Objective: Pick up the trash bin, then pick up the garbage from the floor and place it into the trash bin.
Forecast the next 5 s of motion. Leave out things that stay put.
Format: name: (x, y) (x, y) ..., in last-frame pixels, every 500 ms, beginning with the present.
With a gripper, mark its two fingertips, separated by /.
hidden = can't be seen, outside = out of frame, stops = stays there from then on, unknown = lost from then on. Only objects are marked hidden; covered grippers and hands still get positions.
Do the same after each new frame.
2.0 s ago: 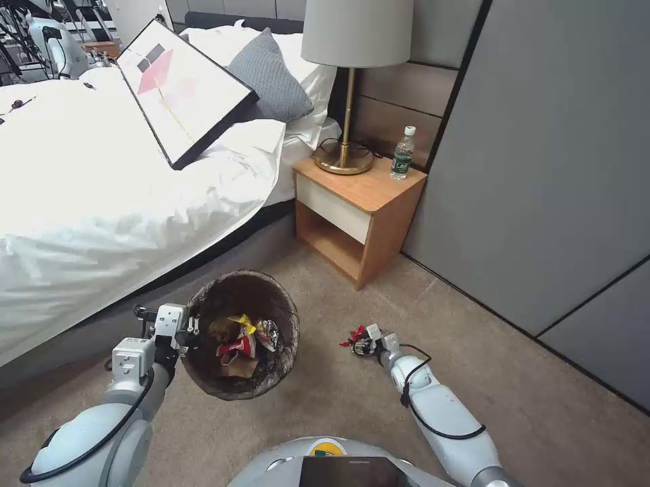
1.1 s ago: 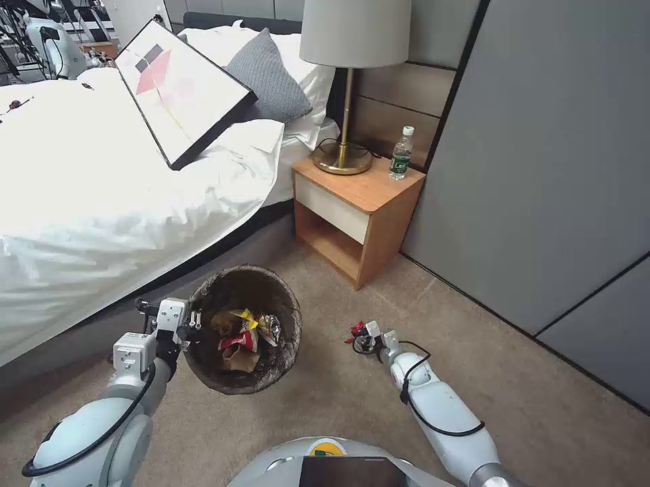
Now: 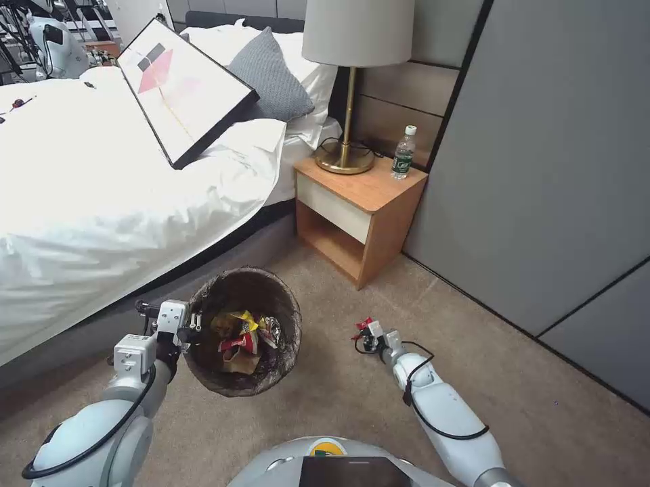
small red wrapper: (362, 328) (366, 307) (366, 276) (334, 264) (297, 264) (272, 290) (247, 315) (232, 330) (231, 325) stops
robot's right gripper: (360, 333)/(360, 333) (361, 310)/(361, 310) (363, 279)/(363, 279) (336, 253)/(336, 253) (288, 276)/(288, 276) (254, 311)/(254, 312) (253, 303)/(244, 316) (262, 290)/(237, 324) (300, 235)/(267, 268) (376, 221)/(338, 240) (434, 257)/(388, 265)

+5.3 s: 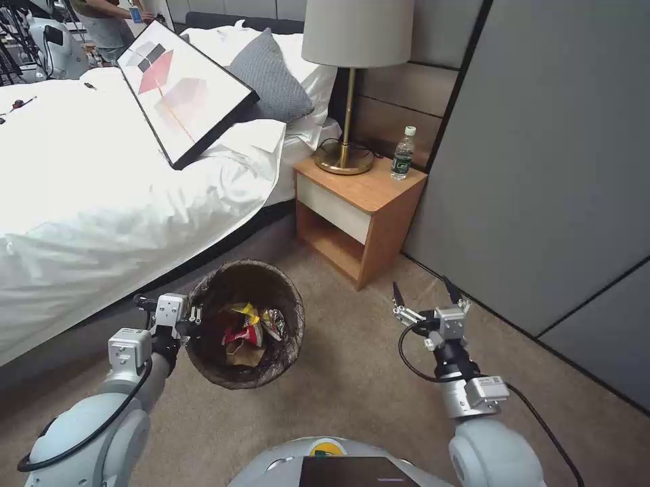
round trash bin with dark liner: (245, 325) (245, 324) (244, 325) (243, 325) (243, 326) (243, 327) (242, 328) (241, 332) (240, 335) stops
small red wrapper: (229, 322) (229, 321) (227, 322) (227, 322) (226, 323) (226, 324) (226, 325) (225, 329) (224, 332) stops
crushed red and white paper cup: hidden hidden hidden (308, 318) (320, 319) (342, 321) (359, 323) stops
clear plastic bottle with green label: hidden hidden (135, 406) (155, 383) hidden hidden hidden hidden hidden hidden hidden
robot's left gripper: (203, 290)/(205, 290) (203, 289)/(204, 289) (202, 291)/(203, 291) (201, 292)/(202, 292) (201, 293)/(202, 294) (201, 295)/(202, 295) (200, 295)/(202, 295) (200, 300)/(201, 300) stops
robot's right gripper: (441, 279)/(394, 284) (457, 285)/(408, 288) (462, 286)/(412, 289) (462, 287)/(413, 290) (466, 287)/(417, 290) (466, 287)/(417, 290) (460, 289)/(412, 293) (434, 283)/(395, 285) (396, 294)/(364, 295) (379, 309)/(350, 309) (380, 321)/(352, 319)

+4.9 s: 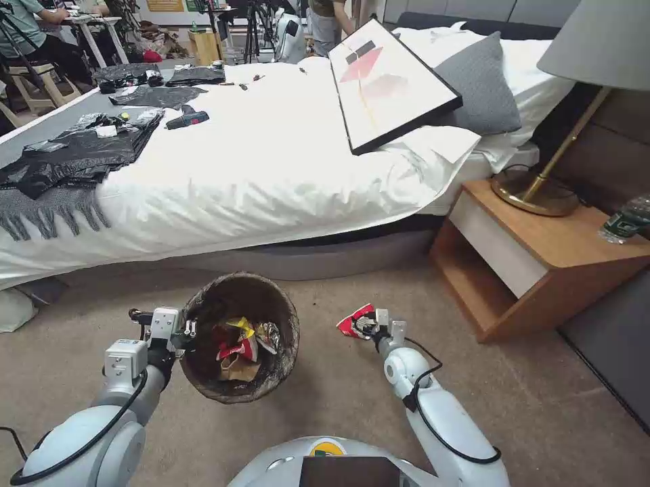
crushed red and white paper cup: (359, 323) (359, 323) (359, 322) (357, 319) (357, 318) (356, 318) (356, 318) (356, 317) (358, 315) (359, 313) (361, 291)
robot's right gripper: (379, 320)/(351, 319) (372, 320)/(345, 317) (370, 327)/(343, 322) (369, 325)/(343, 320) (369, 324)/(343, 319) (370, 320)/(344, 315) (372, 321)/(346, 315) (370, 321)/(345, 315) (364, 321)/(353, 318) (361, 320)/(359, 320) (364, 299)/(363, 299)

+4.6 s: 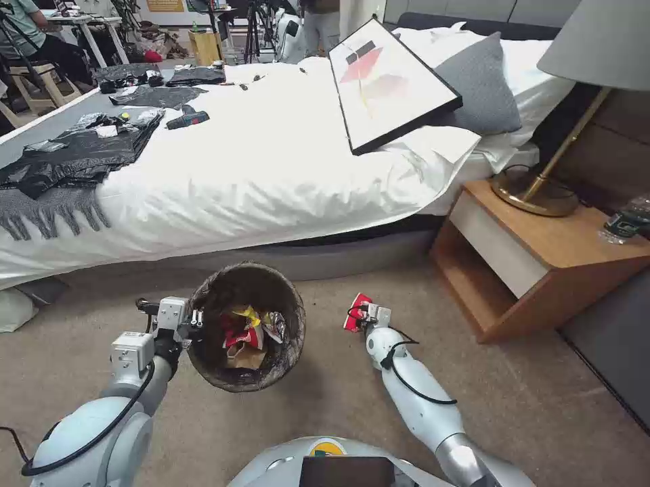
crushed red and white paper cup: (360, 313) (362, 286) (342, 263) (323, 240) (296, 253) (268, 276) (239, 298) (246, 312) (262, 325) stops
robot's right gripper: (362, 320)/(361, 319) (366, 293)/(365, 293) (381, 245)/(381, 245) (343, 240)/(343, 240) (296, 258)/(295, 258) (259, 287)/(258, 288) (251, 301)/(249, 304) (263, 293)/(244, 315) (286, 263)/(253, 297) (340, 229)/(304, 249) (418, 240)/(376, 248)

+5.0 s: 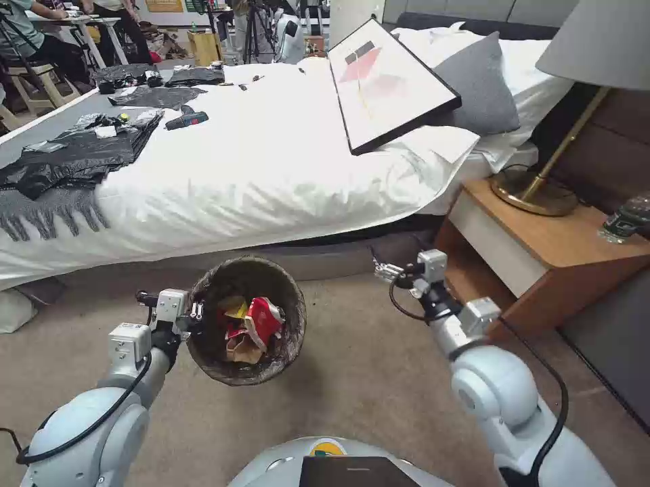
clear plastic bottle with green label: hidden hidden hidden hidden hidden hidden hidden (295, 314) (316, 311) (333, 313) (349, 315)
robot's right gripper: (418, 240)/(376, 248) (439, 267)/(393, 270) (451, 263)/(404, 265) (457, 263)/(410, 265) (459, 261)/(411, 263) (455, 260)/(408, 263) (453, 258)/(407, 262) (453, 255)/(406, 258) stops

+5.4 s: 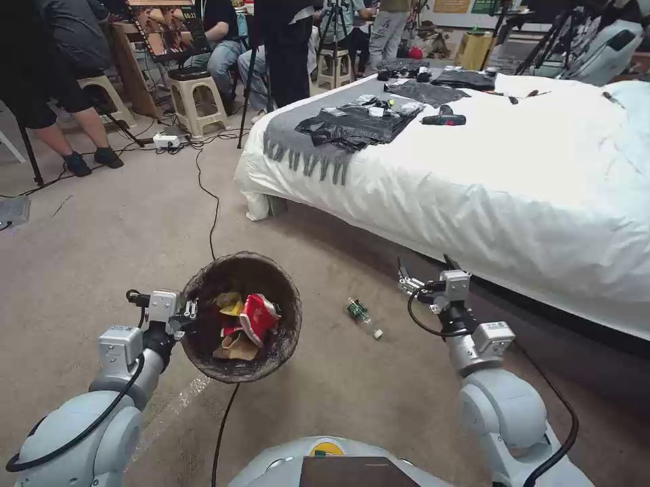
round trash bin with dark liner: (242, 318) (240, 323) (238, 329) stops
small red wrapper: (225, 316) (223, 321) (221, 327) stops
crushed red and white paper cup: (259, 318) (257, 324) (256, 330) (255, 333) (254, 332) (254, 332) (254, 333) (255, 333) (255, 333) stops
clear plastic bottle with green label: (363, 317) (363, 317) (363, 317) (363, 317) (363, 317) (363, 317) (363, 317) (362, 317) (367, 307) (379, 282) (391, 258)
robot's left gripper: (199, 284)/(200, 284) (198, 292)/(199, 293) (196, 299)/(197, 299) (194, 300)/(195, 300) (193, 299)/(195, 300) (194, 300)/(195, 300) (193, 300)/(195, 300) (195, 300)/(196, 300) (195, 301)/(196, 301) (196, 302)/(198, 302) (199, 296)/(200, 296)
robot's right gripper: (444, 256)/(400, 260) (430, 259)/(392, 268) (409, 275)/(379, 286) (393, 290)/(366, 301) (377, 306)/(352, 317) (372, 313)/(347, 325) (373, 319)/(349, 329) (375, 319)/(352, 328) (368, 320)/(358, 325) (378, 300)/(370, 302) (394, 259)/(384, 263)

